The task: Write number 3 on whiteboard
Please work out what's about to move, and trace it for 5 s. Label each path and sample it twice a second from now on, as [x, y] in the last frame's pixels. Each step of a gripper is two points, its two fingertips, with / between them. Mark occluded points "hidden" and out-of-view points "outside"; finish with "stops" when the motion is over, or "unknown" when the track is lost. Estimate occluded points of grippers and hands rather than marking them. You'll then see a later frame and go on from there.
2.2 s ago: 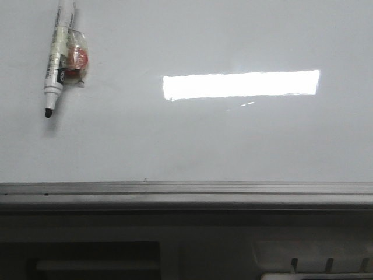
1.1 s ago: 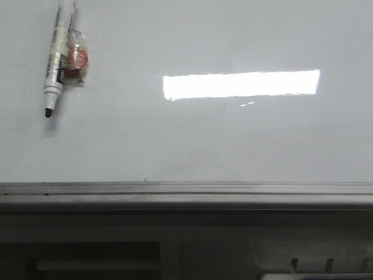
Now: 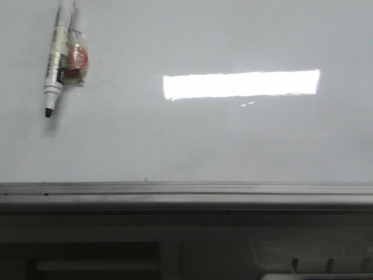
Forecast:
white marker with taped red magnet: [61, 55] [61, 55] [61, 55] [62, 54] [67, 52] [70, 51] hidden hidden hidden hidden hidden
left gripper: outside outside outside [41, 52]/[9, 62] [61, 80]/[32, 83] [73, 97]/[45, 96] outside outside outside outside outside

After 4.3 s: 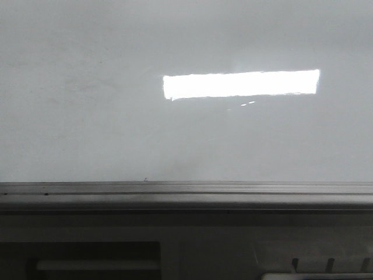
white marker with taped red magnet: hidden hidden hidden hidden [161, 3] [178, 5] [195, 7] [205, 10] [207, 18] [180, 51] hidden

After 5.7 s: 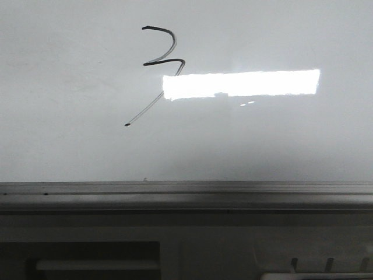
white marker with taped red magnet: hidden hidden hidden hidden hidden [69, 9] [62, 22] [60, 34] [59, 35] [54, 38] [51, 38]
left gripper: outside outside outside outside outside [85, 21]/[57, 29] [74, 55]/[50, 63] [75, 69]/[52, 77] [81, 66]/[54, 77] [95, 56]/[52, 77] [60, 39]/[26, 66]

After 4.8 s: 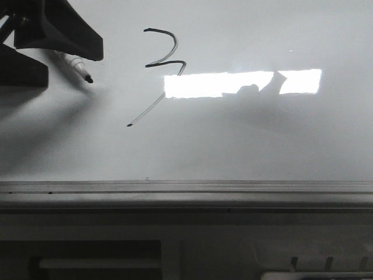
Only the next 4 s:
left gripper: [102, 50]/[47, 76] [7, 25]/[0, 52] outside outside outside outside outside outside outside

